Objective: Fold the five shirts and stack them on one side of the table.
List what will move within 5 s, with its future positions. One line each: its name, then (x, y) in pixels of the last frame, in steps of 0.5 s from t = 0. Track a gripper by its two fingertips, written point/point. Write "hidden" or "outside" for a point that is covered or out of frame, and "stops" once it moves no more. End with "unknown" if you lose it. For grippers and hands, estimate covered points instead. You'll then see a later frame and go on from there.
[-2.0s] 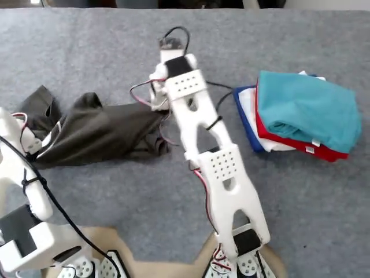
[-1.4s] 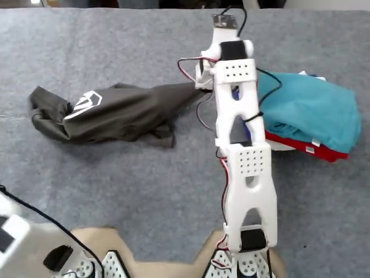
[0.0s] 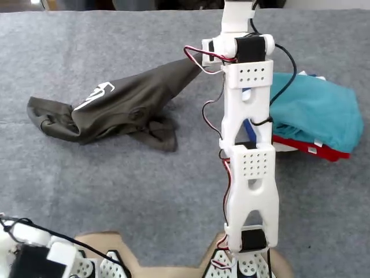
dark olive printed shirt: (119, 109) (119, 109) (122, 107) (130, 101) (154, 93) (169, 126) (176, 142) (178, 142) (168, 126) (136, 103) (156, 136)
left gripper: outside outside outside outside outside (9, 125)/(24, 123) (113, 107)/(131, 104) (146, 118)/(154, 118) (124, 85)/(129, 84) (57, 74)/(62, 72) (87, 156)/(91, 154)
right gripper: (213, 61)/(217, 61) (213, 61)/(217, 61) (214, 51)/(219, 51) (215, 35)/(219, 35) (218, 20)/(224, 16) (246, 89)/(251, 85) (247, 122)/(252, 119) (249, 124)/(253, 122) (245, 109)/(249, 107) (231, 74)/(236, 73) (240, 71)/(244, 70)

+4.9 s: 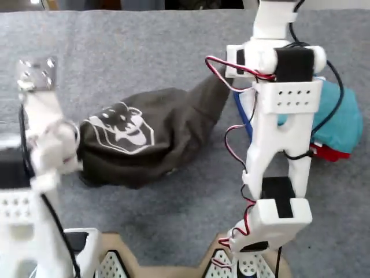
dark olive printed shirt: (151, 134) (174, 144) (170, 155) (175, 165) (176, 169) (162, 158) (116, 138) (127, 142) (138, 145) (147, 149) (147, 150)
left gripper: (76, 152)/(81, 151) (127, 172)/(132, 168) (107, 130)/(130, 120) (123, 115)/(148, 109) (154, 120)/(160, 120) (117, 84)/(122, 82) (25, 68)/(29, 65) (51, 104)/(58, 99) (73, 137)/(82, 130) (78, 155)/(86, 152) (91, 145)/(101, 142)
right gripper: (235, 68)/(239, 67) (260, 84)/(265, 83) (292, 134)/(296, 136) (313, 173)/(316, 176) (314, 185)/(318, 188) (294, 175)/(298, 178) (215, 131)/(220, 129) (232, 124)/(237, 124) (250, 121)/(254, 122) (268, 131)/(272, 133) (266, 136)/(270, 138)

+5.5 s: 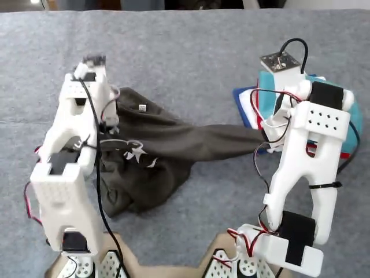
dark olive printed shirt: (147, 151) (145, 158) (142, 160) (140, 160) (139, 160) (138, 160) (138, 160) (138, 160) (136, 160) (134, 154) (145, 96)
left gripper: (104, 134)/(115, 132) (99, 155)/(106, 153) (87, 162)/(101, 158) (76, 101)/(94, 87) (84, 114)/(99, 102) (91, 126)/(105, 118) (99, 125)/(109, 119) (103, 122)/(109, 118) (98, 116)/(102, 113) (83, 96)/(87, 93) (32, 52)/(36, 50)
right gripper: (264, 141)/(268, 143) (258, 153)/(262, 155) (246, 152)/(250, 153) (238, 153)/(242, 154) (227, 143)/(232, 142) (217, 133)/(221, 131) (217, 133)/(221, 130) (217, 133)/(221, 130) (217, 133)/(221, 130) (216, 107)/(220, 104) (264, 33)/(269, 31)

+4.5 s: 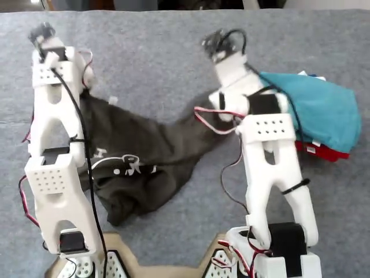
dark olive printed shirt: (134, 154) (145, 96) (188, 107) (202, 136) (181, 129) (159, 113) (137, 96) (129, 87) (125, 80) (131, 90) (138, 106)
left gripper: (83, 96)/(87, 93) (32, 52)/(36, 50) outside (0, 177)/(4, 174) (6, 150)/(10, 147) (15, 105)/(20, 103) (25, 61)/(29, 59) (22, 37)/(26, 35) (15, 18)/(20, 16) (28, 49)/(32, 47) (45, 91)/(50, 89)
right gripper: (216, 107)/(220, 104) (264, 33)/(269, 31) (324, 15)/(331, 13) (354, 14)/(361, 13) (322, 7)/(329, 6) (266, 5)/(272, 4) (211, 4)/(215, 2) (199, 5)/(203, 3) (197, 7)/(202, 5) (204, 32)/(208, 30) (212, 63)/(217, 61)

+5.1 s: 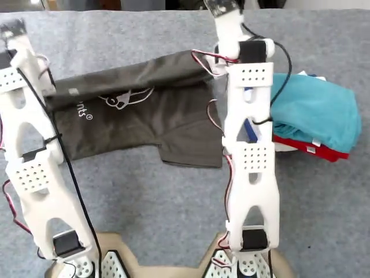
left gripper: (49, 100)/(53, 97) (61, 131)/(66, 129) (60, 144)/(65, 141) (61, 149)/(66, 146) (62, 153)/(67, 151) (60, 155)/(66, 152) (55, 155)/(68, 149) (52, 147)/(68, 138) (55, 146)/(71, 137) (58, 145)/(75, 136) (58, 145)/(75, 136)
right gripper: (214, 69)/(219, 68) (218, 89)/(223, 88) (217, 106)/(222, 105) (225, 122)/(230, 121) (230, 136)/(235, 135) (221, 141)/(227, 139) (199, 150)/(207, 147) (201, 159)/(211, 153) (201, 155)/(212, 150) (200, 151)/(214, 148) (205, 149)/(219, 146)

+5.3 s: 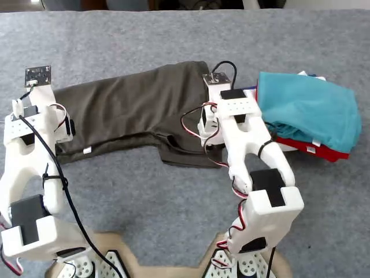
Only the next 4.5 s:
left gripper: (58, 145)/(75, 136) (58, 145)/(75, 136) (58, 145)/(75, 136) (58, 145)/(75, 136) (58, 145)/(75, 136) (58, 145)/(75, 136) (58, 145)/(74, 136) (51, 149)/(59, 145) (53, 146)/(67, 138) (56, 148)/(71, 139)
right gripper: (208, 147)/(222, 145) (206, 150)/(216, 148) (203, 153)/(209, 152) (206, 149)/(211, 148) (210, 143)/(215, 142) (211, 140)/(216, 138) (212, 142)/(217, 141) (223, 152)/(228, 151) (222, 152)/(227, 151) (218, 153)/(222, 152)

